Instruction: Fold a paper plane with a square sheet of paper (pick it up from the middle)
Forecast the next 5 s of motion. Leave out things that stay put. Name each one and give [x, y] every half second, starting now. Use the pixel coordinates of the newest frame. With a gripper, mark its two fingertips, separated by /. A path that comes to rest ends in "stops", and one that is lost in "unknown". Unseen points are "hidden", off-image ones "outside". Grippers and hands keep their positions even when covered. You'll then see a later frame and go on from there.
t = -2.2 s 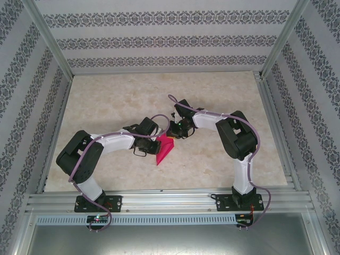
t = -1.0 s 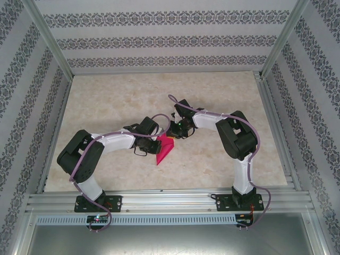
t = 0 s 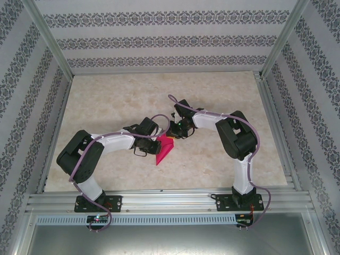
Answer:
robot's right gripper: [167, 137]/[169, 137] [167, 137]/[168, 137] [167, 137]/[168, 137] [167, 137]/[168, 137] [167, 137]/[168, 137] [167, 137]/[168, 137] [167, 137]/[168, 137] [169, 136]/[170, 137] [168, 154]/[168, 154] [160, 158]/[160, 158] [160, 160]/[160, 160]

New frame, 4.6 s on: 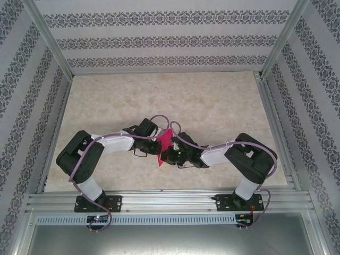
robot's right gripper: [160, 159]/[160, 159] [160, 160]/[160, 160] [171, 140]/[171, 140] [171, 138]/[171, 138] [172, 138]/[172, 138] [172, 138]/[172, 138] [171, 137]/[172, 137] [166, 154]/[166, 154] [158, 159]/[158, 159] [158, 161]/[158, 161] [165, 153]/[165, 153]

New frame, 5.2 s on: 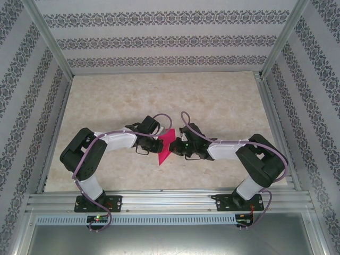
robot's left gripper: [160, 149]/[161, 149] [160, 149]/[161, 149] [160, 149]/[161, 149] [160, 149]/[161, 149] [160, 149]/[161, 149] [160, 149]/[161, 149] [160, 149]/[161, 149] [160, 149]/[161, 149] [160, 149]/[161, 149] [154, 143]/[160, 145] [164, 151]/[166, 151]
robot's right gripper: [169, 149]/[169, 149] [163, 155]/[163, 155] [165, 151]/[165, 151] [168, 149]/[168, 149] [170, 145]/[170, 145] [171, 146]/[171, 146] [172, 142]/[172, 142] [173, 144]/[173, 144] [168, 147]/[168, 147] stops

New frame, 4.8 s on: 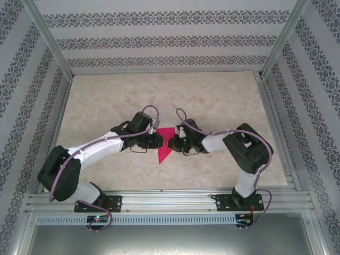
robot's left gripper: [160, 144]/[163, 144] [165, 157]/[167, 156] [163, 159]/[165, 159] [162, 160]/[163, 160] [162, 161]/[163, 161] [162, 161]/[163, 161] [162, 161]/[163, 161] [161, 161]/[163, 161] [158, 162]/[160, 162] [161, 164]/[163, 164] [156, 167]/[158, 167]
robot's right gripper: [168, 147]/[168, 147] [168, 147]/[168, 147] [168, 147]/[168, 147] [171, 144]/[171, 145] [175, 136]/[176, 136] [168, 151]/[168, 151] [178, 142]/[178, 142] [167, 146]/[167, 146] [169, 150]/[169, 150] stops

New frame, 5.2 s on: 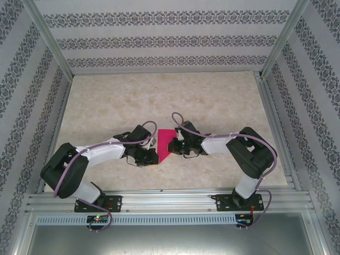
robot's left gripper: [156, 164]/[158, 164] [161, 161]/[163, 161] [153, 168]/[155, 168] [161, 157]/[163, 156] [158, 164]/[161, 164] [158, 160]/[160, 159] [159, 158]/[161, 157] [159, 158]/[160, 157] [158, 157]/[159, 157] [156, 152]/[158, 152] [155, 150]/[157, 149]
robot's right gripper: [169, 149]/[169, 149] [169, 149]/[169, 149] [169, 149]/[169, 149] [169, 149]/[169, 149] [169, 149]/[169, 149] [169, 149]/[169, 149] [169, 149]/[170, 149] [166, 151]/[166, 151] [177, 141]/[178, 141] [175, 141]/[179, 142] [170, 146]/[175, 148]

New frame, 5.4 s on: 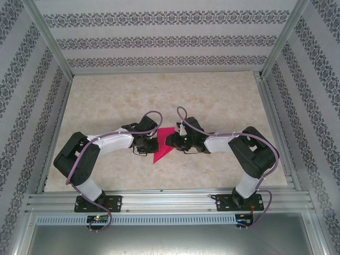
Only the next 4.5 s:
robot's left gripper: [154, 151]/[156, 150] [153, 151]/[162, 152] [156, 153]/[167, 156] [155, 154]/[164, 157] [155, 154]/[162, 156] [155, 154]/[160, 156] [156, 155]/[159, 156] [158, 157]/[159, 157] [159, 156]/[160, 156] [163, 156]/[163, 156]
robot's right gripper: [165, 143]/[169, 145] [162, 141]/[166, 142] [164, 136]/[168, 138] [165, 136]/[167, 138] [165, 136]/[167, 137] [166, 137]/[167, 137] [166, 137]/[167, 137] [169, 134]/[173, 136] [175, 136]/[178, 138] [165, 146]/[166, 146]

